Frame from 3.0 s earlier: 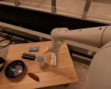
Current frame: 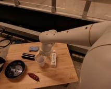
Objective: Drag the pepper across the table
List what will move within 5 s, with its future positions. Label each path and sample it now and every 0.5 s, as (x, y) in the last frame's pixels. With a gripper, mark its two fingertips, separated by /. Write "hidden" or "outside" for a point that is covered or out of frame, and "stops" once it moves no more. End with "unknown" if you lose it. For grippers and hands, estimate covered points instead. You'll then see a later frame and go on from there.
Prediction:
robot's right gripper: (36, 59)/(50, 61) (35, 61)/(49, 62) (34, 62)/(48, 63) (30, 62)/(45, 61) (22, 64)/(36, 60) (20, 66)/(35, 61) (20, 67)/(35, 62) (21, 71)/(35, 67) (19, 74)/(34, 69) (19, 75)/(33, 70) (19, 77)/(33, 71)

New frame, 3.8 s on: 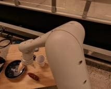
dark red pepper: (34, 77) (34, 77) (34, 77) (34, 77) (34, 77) (34, 77) (34, 77) (33, 77) (33, 78) (32, 78) (32, 79)
robot's right gripper: (19, 73)/(34, 69) (20, 74)/(34, 69) (19, 76)/(33, 70) (19, 78)/(33, 72) (20, 80)/(33, 73) (21, 80)/(34, 71) (20, 81)/(33, 72) (21, 82)/(34, 73) (22, 84)/(35, 75) (21, 86)/(34, 78) (25, 84)/(31, 79)

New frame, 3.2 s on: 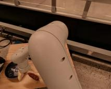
dark red pepper: (34, 77) (33, 77) (33, 78) (32, 78) (32, 79) (31, 79) (30, 80) (30, 80) (29, 81) (31, 80) (35, 77)
robot's right gripper: (20, 81)/(33, 72) (22, 83)/(35, 74) (22, 84)/(35, 76) (23, 85)/(33, 78) (27, 83)/(30, 80) (28, 82)/(29, 81) (28, 81)/(29, 81) (28, 81)/(29, 81) (28, 81)/(29, 80) (28, 81)/(29, 80) (34, 76)/(35, 76)

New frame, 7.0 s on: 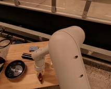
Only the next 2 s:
dark red pepper: (40, 78) (39, 77) (48, 78) (53, 80) (53, 80)
robot's right gripper: (39, 76)/(40, 76) (39, 76)/(39, 75) (47, 76)/(48, 76) (53, 79)/(54, 78) (52, 78)/(53, 78)

